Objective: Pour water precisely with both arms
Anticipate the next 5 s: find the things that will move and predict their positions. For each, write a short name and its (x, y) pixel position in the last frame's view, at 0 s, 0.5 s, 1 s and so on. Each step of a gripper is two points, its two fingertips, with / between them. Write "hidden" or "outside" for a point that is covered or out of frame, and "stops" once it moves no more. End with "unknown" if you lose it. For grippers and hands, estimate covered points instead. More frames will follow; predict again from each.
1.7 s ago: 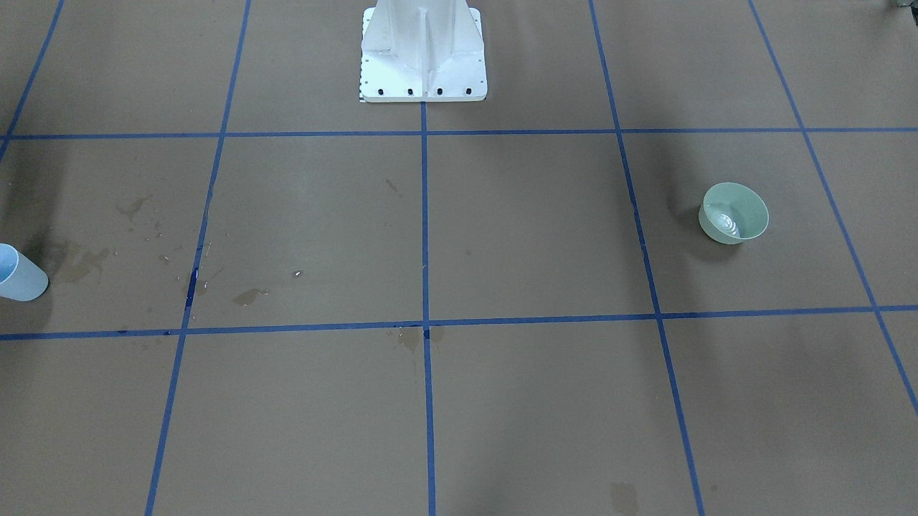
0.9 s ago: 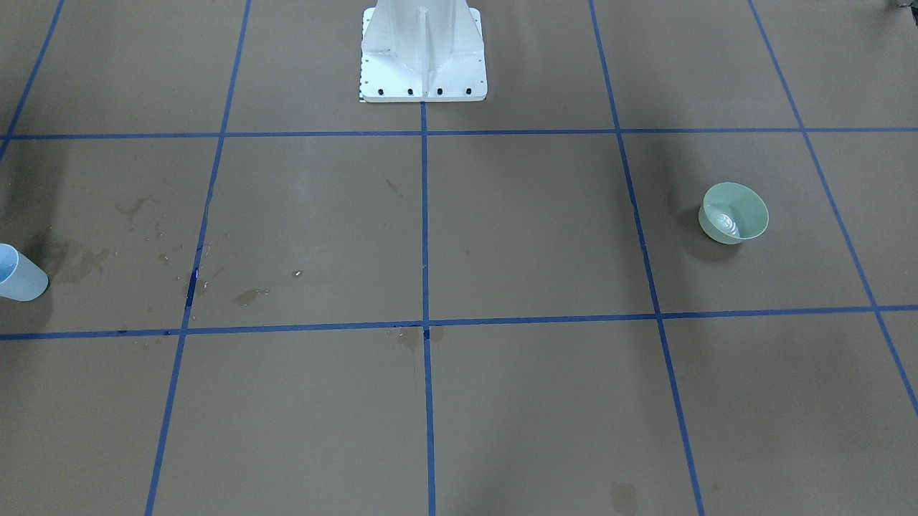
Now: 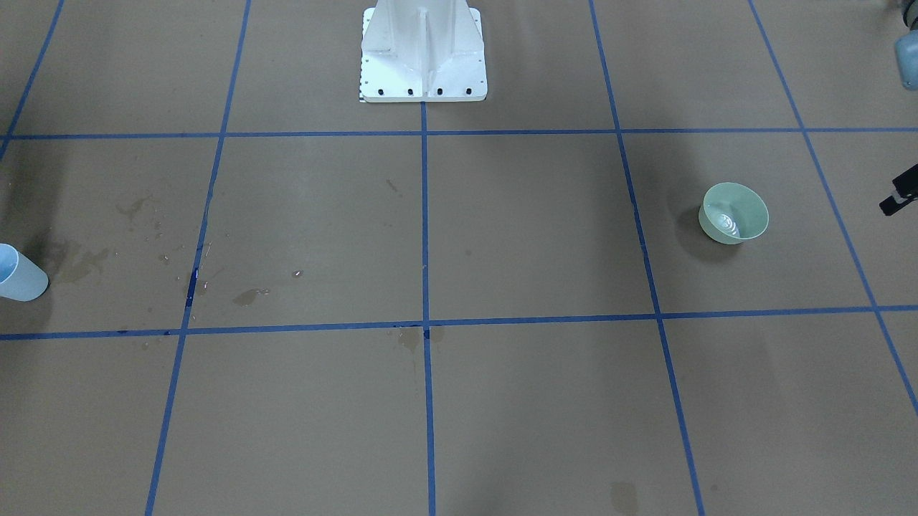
pale green bowl: (733, 214) (733, 214) (733, 214) (731, 212) (721, 204) (710, 196) (670, 195) (573, 208) (509, 224) (445, 240) (422, 251)
robot's left gripper: outside/(885, 211) (830, 216)/(788, 218) (789, 220)/(748, 222) (776, 217)/(735, 219) (764, 213)/(738, 215) (733, 203)/(732, 203) (704, 197)/(703, 197) (578, 203)/(577, 204) (479, 216)/(478, 216) (449, 234)/(448, 235) (449, 245)/(447, 246)

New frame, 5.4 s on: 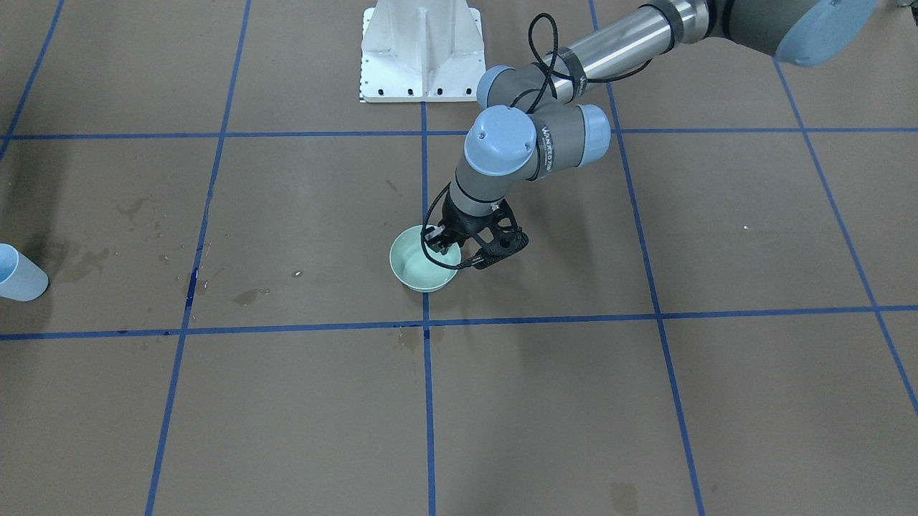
robot's left gripper: (455, 244)/(441, 250) (469, 235)/(426, 252) (485, 235)/(440, 255) (491, 229)/(445, 250) (493, 228)/(448, 249) (493, 228)/(448, 249) (493, 227)/(448, 248) (494, 228)/(450, 249) (498, 229)/(455, 250) (505, 232)/(461, 252) (508, 233)/(464, 253)
robot's right gripper: outside outside outside outside outside (4, 209)/outside (32, 229)/outside (46, 247)/outside (43, 264)/outside (41, 275)/outside (38, 281)/outside

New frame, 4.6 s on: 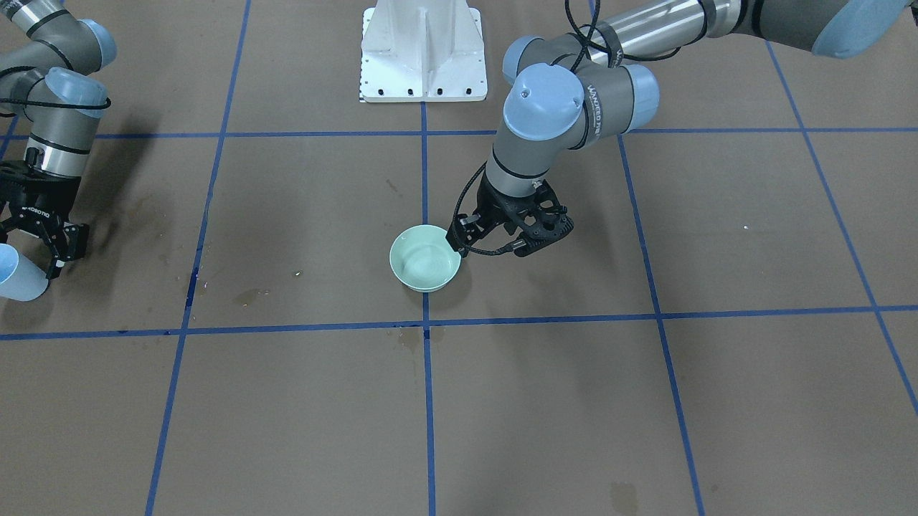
light blue cup: (13, 272) (13, 272) (11, 274) (9, 276) (18, 279) (52, 282) (87, 284) (131, 283) (218, 259) (305, 234) (357, 224)
robot's left gripper: (506, 233)/(462, 252) (508, 233)/(465, 253) (509, 233)/(465, 253) (509, 233)/(465, 253) (509, 233)/(465, 253) (509, 233)/(465, 253) (535, 235)/(489, 249) (627, 254)/(576, 261) (721, 257)/(664, 257) (756, 257)/(695, 255) (788, 252)/(725, 249)
robot's right gripper: (41, 276)/outside (38, 281)/outside (26, 283)/outside (26, 290)/outside (28, 299)/outside (19, 306)/outside (44, 307)/outside (164, 289)/(113, 304) (276, 255)/(238, 283) (334, 226)/(305, 256) (371, 217)/(344, 245)

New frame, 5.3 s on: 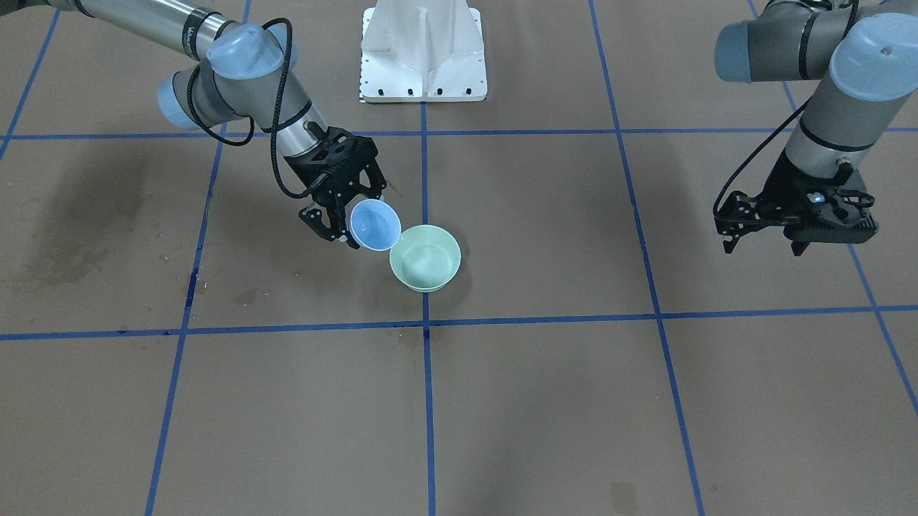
light blue cup: (373, 224) (386, 222) (397, 220) (399, 220) (401, 220) (404, 220) (406, 221) (402, 220) (405, 225) (375, 233) (302, 239)
robot's right gripper: (379, 218)/(353, 246) (391, 215)/(367, 242) (393, 208)/(370, 236) (394, 202)/(371, 229) (389, 206)/(366, 233) (390, 203)/(368, 229) (396, 202)/(373, 229) (390, 200)/(367, 227) (395, 204)/(371, 230) (398, 222)/(370, 247) (350, 229)/(312, 253)

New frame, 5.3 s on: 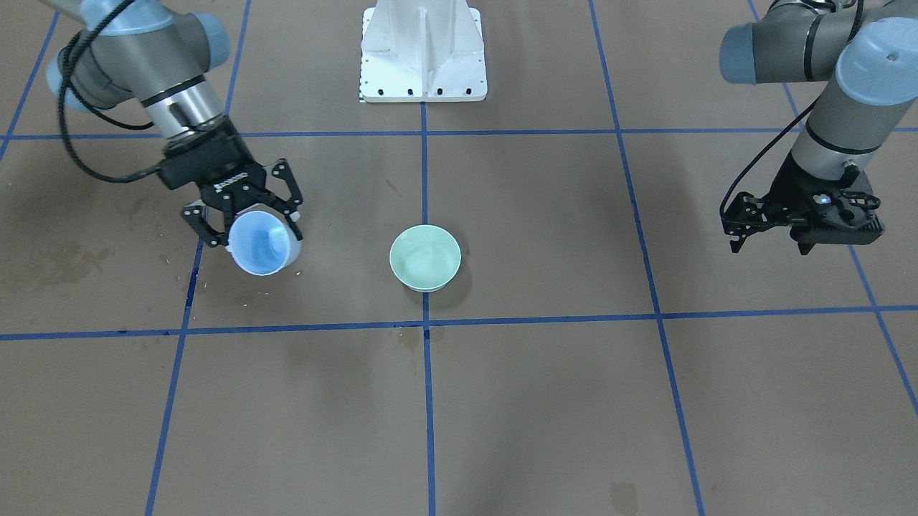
light blue cup: (264, 242) (180, 250) (95, 258) (11, 266) (21, 253) (39, 245) stops
robot's left gripper: (798, 251)/(735, 249) (797, 250)/(734, 247) (794, 248)/(731, 245) (790, 247)/(727, 245) (789, 247)/(726, 245) (789, 247)/(726, 245) (789, 247)/(726, 245) (789, 247)/(726, 245) (788, 246)/(726, 244) (782, 244)/(719, 241) (694, 237)/(636, 234)
robot's right gripper: (293, 239)/(250, 261) (115, 257)/(65, 267) outside outside (49, 262)/(5, 262) (63, 255)/(19, 257) (67, 249)/(10, 251) (67, 243)/(9, 248) (62, 222)/(1, 229) (25, 216)/outside outside

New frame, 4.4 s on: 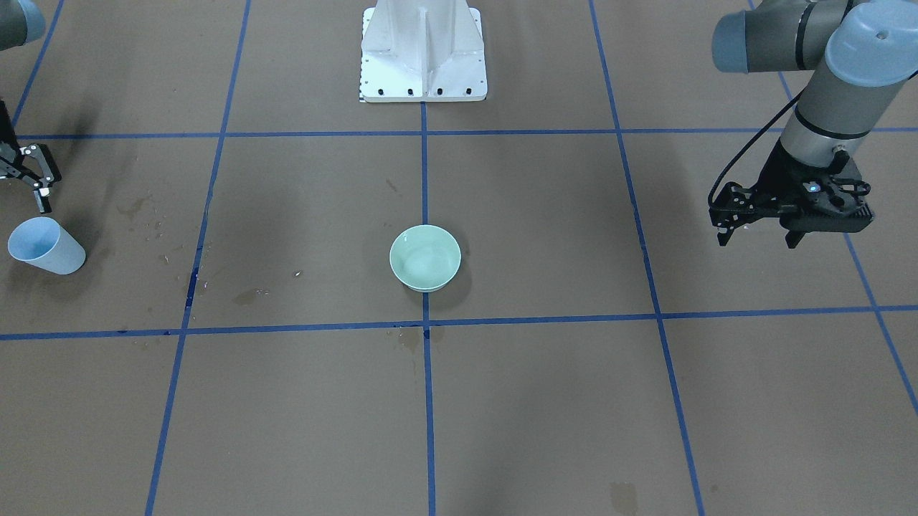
pale green bowl: (425, 258) (425, 258) (425, 258) (425, 258) (425, 258) (425, 258) (424, 258) (439, 262) (531, 272) (685, 228) (743, 200)
robot's left gripper: (785, 245)/(722, 242) (717, 239)/(658, 236) (600, 230)/(549, 228) (511, 239)/(463, 239) (483, 245)/(436, 247) (472, 250)/(435, 253) (456, 253)/(446, 254) (458, 256)/(457, 257) (566, 267)/(565, 267) (714, 230)/(713, 230) (778, 189)/(777, 189)
robot's right gripper: (38, 213)/outside outside outside outside outside outside outside outside outside outside outside

